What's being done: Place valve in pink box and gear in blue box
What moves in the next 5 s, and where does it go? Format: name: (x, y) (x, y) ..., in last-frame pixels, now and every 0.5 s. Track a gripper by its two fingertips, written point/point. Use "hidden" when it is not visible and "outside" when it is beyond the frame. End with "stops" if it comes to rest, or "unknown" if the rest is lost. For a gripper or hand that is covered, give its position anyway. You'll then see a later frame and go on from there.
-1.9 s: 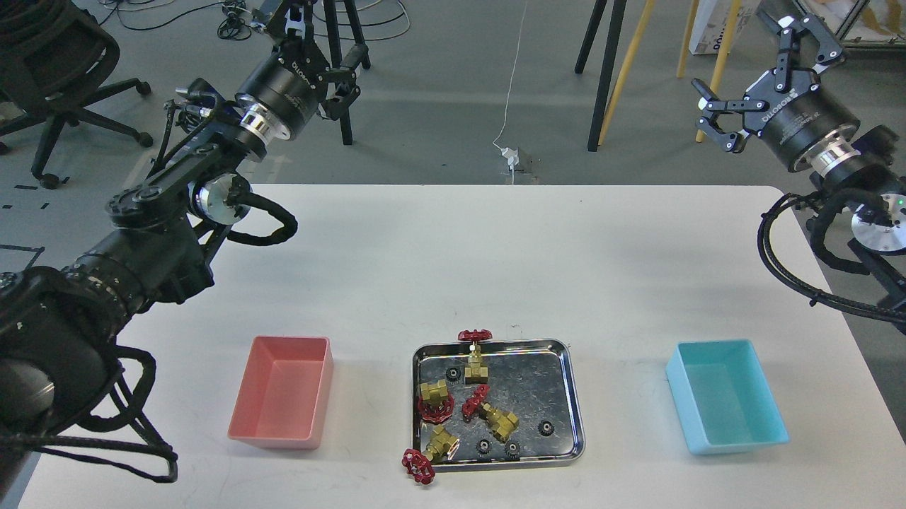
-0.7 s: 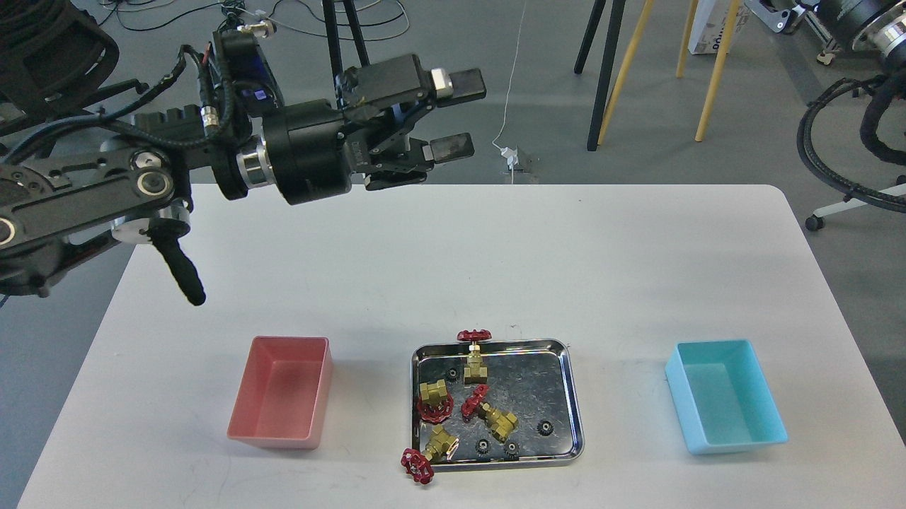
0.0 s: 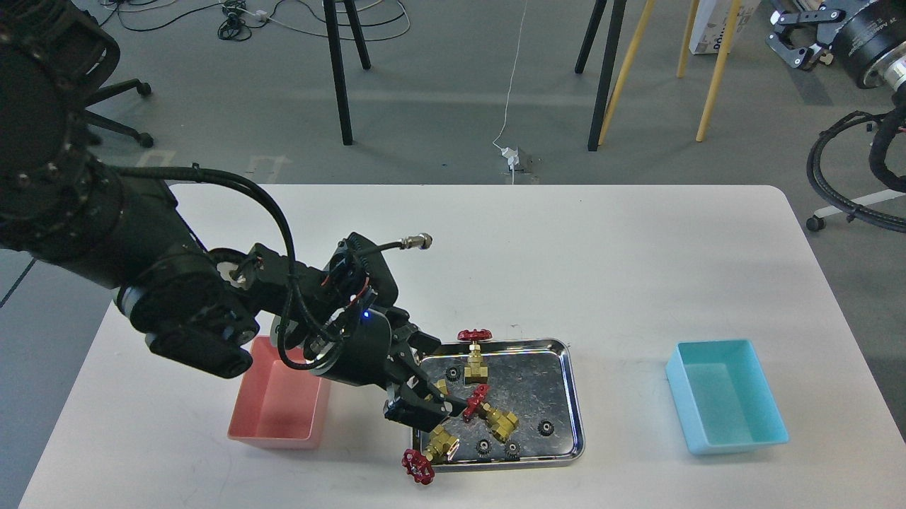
brass valve with red handwheel: (435, 402) (435, 402) (435, 402) (435, 402) (436, 401) (437, 400) (433, 369) (358, 336) (306, 339) (295, 368) (287, 391)
robot's left gripper: (449, 407)/(423, 354) (441, 408)/(415, 361) (443, 409)/(422, 371) (439, 400)/(422, 371) (436, 396)/(424, 375) (427, 393)/(423, 387) (424, 358)/(420, 351) (346, 328)/(341, 322) (290, 334)/(285, 329) (272, 372)/(267, 367) (276, 381)/(269, 376)
robot's right gripper: outside outside/(773, 9) outside/(771, 22) outside/(770, 27) outside/(774, 27) outside/(773, 29) outside/(772, 26) outside outside outside outside

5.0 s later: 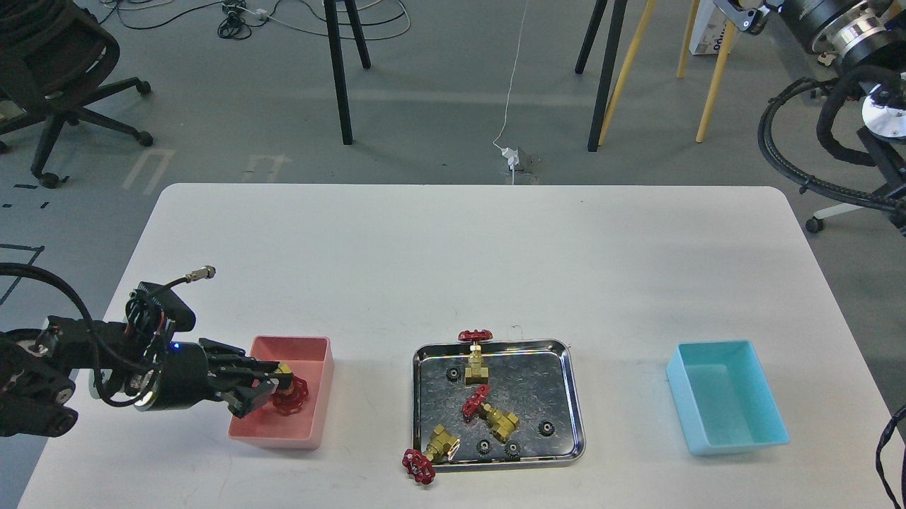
small black gear: (546, 427) (546, 427) (546, 427) (546, 427) (546, 427) (546, 427) (546, 427) (546, 427) (546, 427) (534, 430) (584, 327)
robot's left gripper: (276, 382)/(269, 376) (286, 384)/(262, 363) (297, 224)/(268, 220) (394, 73)/(403, 120) (457, 101)/(468, 149) stops
robot's right gripper: outside outside outside/(651, 57) (525, 218)/(569, 194) (538, 397)/(557, 347) (530, 438)/(537, 397) (534, 433)/(541, 394) (532, 445)/(538, 405) (533, 443)/(538, 413) (536, 425)/(537, 421) (572, 306)/(573, 303)

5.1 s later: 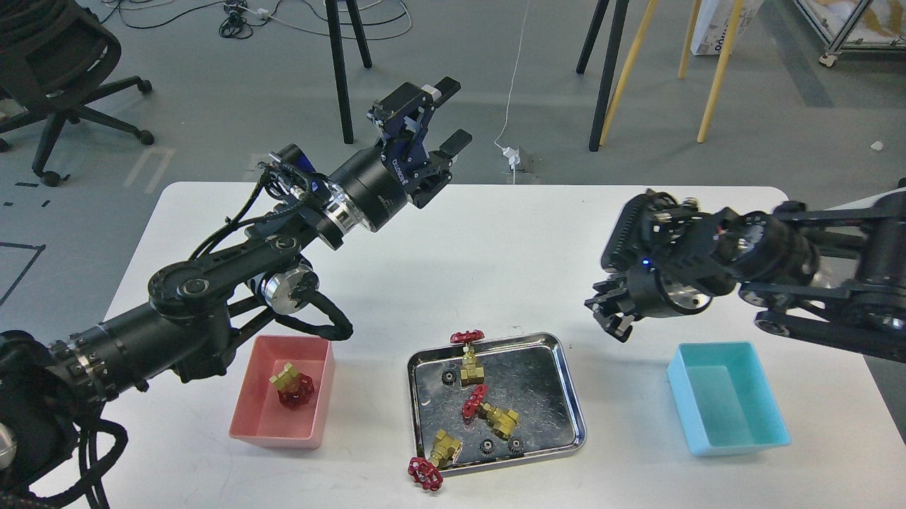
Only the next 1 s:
small black gear: (593, 307) (723, 362) (698, 409)
robot's right gripper: (615, 302)/(616, 299) (709, 368)/(739, 334) (694, 271)/(747, 242)

